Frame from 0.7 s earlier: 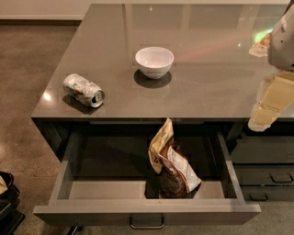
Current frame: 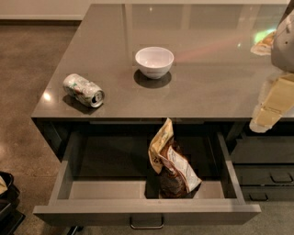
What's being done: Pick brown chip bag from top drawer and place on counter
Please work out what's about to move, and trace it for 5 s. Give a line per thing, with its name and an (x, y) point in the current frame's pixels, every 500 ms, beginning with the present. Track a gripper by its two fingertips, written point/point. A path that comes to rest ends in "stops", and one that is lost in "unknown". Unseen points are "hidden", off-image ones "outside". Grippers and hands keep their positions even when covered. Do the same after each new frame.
brown chip bag: (173, 164) (173, 164) (173, 164) (172, 164) (171, 163) (167, 162) (161, 162) (157, 161) (157, 160) (167, 155) (173, 133)
gray drawer with metal handle: (147, 175) (147, 175) (147, 175) (147, 175) (147, 175) (147, 175) (147, 175) (147, 176) (148, 179) (148, 184) (148, 185)
robot gripper: (258, 129)/(253, 50) (237, 162)/(242, 78) (207, 195)/(224, 122) (181, 214)/(204, 159) (169, 209)/(191, 164) (158, 203)/(178, 166) (151, 195)/(168, 161) (149, 186)/(160, 163) (156, 178)/(162, 163) (170, 169)/(175, 154) (179, 148)/(182, 130)

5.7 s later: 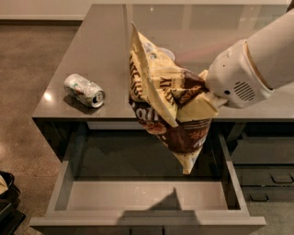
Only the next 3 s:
brown chip bag: (169, 99) (168, 96) (170, 84) (170, 70) (182, 45) (182, 43) (181, 40)
robot gripper: (179, 115)/(181, 93) (178, 111)/(179, 90) (181, 93)/(179, 74) (178, 78)/(177, 61) (189, 53)/(187, 37) (187, 51)/(186, 35) (186, 49)/(185, 33)

